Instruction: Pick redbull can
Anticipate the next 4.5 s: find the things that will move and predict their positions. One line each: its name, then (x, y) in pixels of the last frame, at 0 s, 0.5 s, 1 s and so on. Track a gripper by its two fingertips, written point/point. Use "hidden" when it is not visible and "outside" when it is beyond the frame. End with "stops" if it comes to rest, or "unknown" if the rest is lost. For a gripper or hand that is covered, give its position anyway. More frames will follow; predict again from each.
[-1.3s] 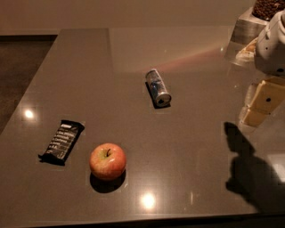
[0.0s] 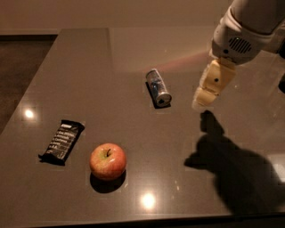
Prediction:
silver and blue Red Bull can: (158, 88) (158, 88) (158, 88) (158, 88) (158, 88) (158, 88) (158, 88) (160, 88) (160, 80) (159, 72)
robot gripper: (197, 107)/(212, 54) (168, 99)/(193, 54) (145, 93)/(181, 57) (137, 90)/(181, 61) (136, 88)/(181, 61) (139, 90)/(178, 67) (143, 93)/(176, 72) (149, 94)/(171, 79) (155, 86)/(169, 76) (156, 78)/(169, 69)

